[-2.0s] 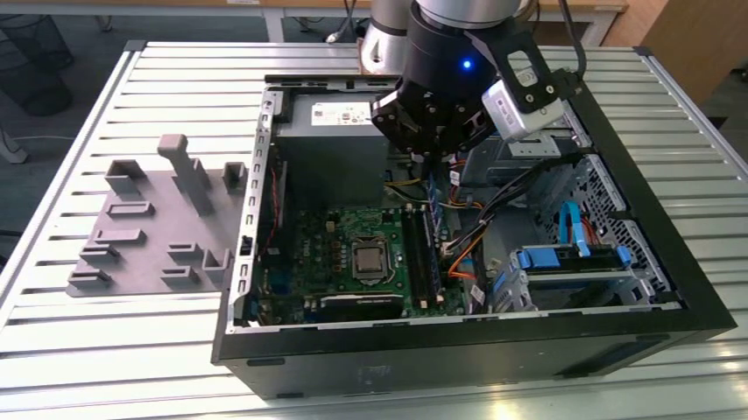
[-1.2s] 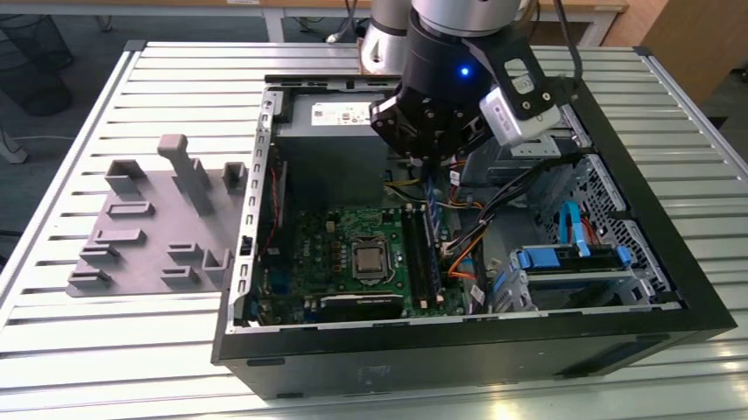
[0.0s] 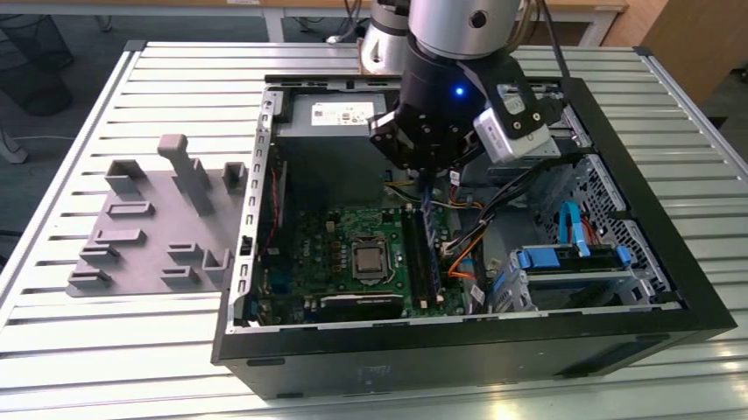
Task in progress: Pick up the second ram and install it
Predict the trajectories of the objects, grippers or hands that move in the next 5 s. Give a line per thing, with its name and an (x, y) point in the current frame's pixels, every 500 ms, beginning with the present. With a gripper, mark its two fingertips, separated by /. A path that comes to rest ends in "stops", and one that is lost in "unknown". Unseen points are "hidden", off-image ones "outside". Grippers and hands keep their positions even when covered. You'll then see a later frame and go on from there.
RAM stick: (429, 215) (427, 219) (427, 220) (427, 223) (427, 226) (428, 230) (428, 233) (428, 237) (428, 240) stops
gripper: (423, 194)/(419, 194) (421, 199)/(418, 199) (421, 199)/(418, 199) (421, 200)/(417, 200) (421, 205)/(417, 205) (422, 210)/(418, 210) (422, 215)/(418, 215) (421, 221)/(418, 221) (421, 226)/(417, 226) (420, 230)/(416, 230) (419, 234)/(416, 234)

